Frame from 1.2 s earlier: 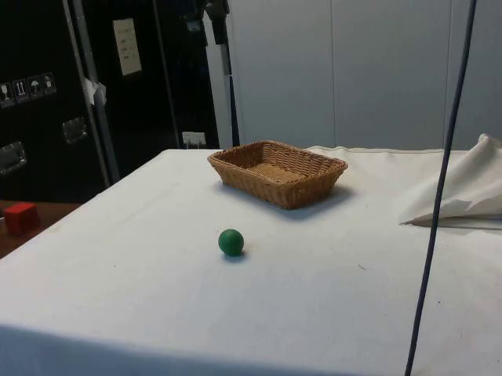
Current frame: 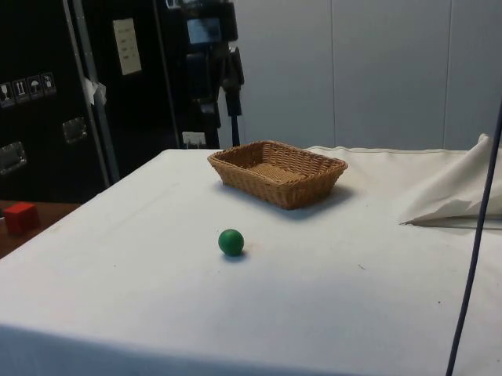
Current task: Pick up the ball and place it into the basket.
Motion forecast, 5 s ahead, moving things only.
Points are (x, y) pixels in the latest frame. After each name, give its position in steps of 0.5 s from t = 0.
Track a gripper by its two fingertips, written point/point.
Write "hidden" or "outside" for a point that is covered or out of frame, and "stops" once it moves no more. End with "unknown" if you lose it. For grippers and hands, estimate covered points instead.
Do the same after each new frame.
green ball: (231, 242) (231, 242) (231, 242) (231, 242) (231, 242) (231, 242) (231, 240) (229, 233) (228, 206) (227, 174) (232, 152)
black robot gripper: (213, 128)/(235, 114) (212, 164)/(235, 150) (215, 200)/(238, 179) (223, 222)/(243, 198) (221, 237)/(242, 213) (220, 253)/(241, 227) (221, 259)/(239, 235) (224, 251)/(234, 233) (224, 223)/(233, 208) (224, 190)/(233, 177) (228, 167)/(237, 156)

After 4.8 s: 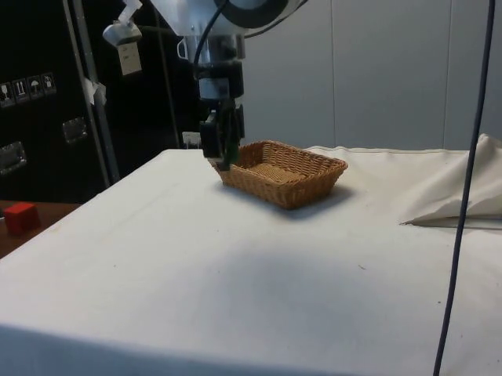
green ball: (227, 154) (238, 148) (249, 147) (259, 147) (268, 148) (277, 150) (279, 164) (275, 172) (276, 172) (274, 174) (268, 176)
black robot gripper: (224, 169)/(233, 158) (235, 163)/(243, 152) (247, 160)/(254, 150) (257, 160)/(263, 150) (266, 161)/(271, 151) (275, 161)/(280, 152) (278, 176)/(282, 166) (273, 178)/(286, 162) (273, 165)/(287, 146) (264, 149)/(278, 131) (250, 137)/(266, 120)

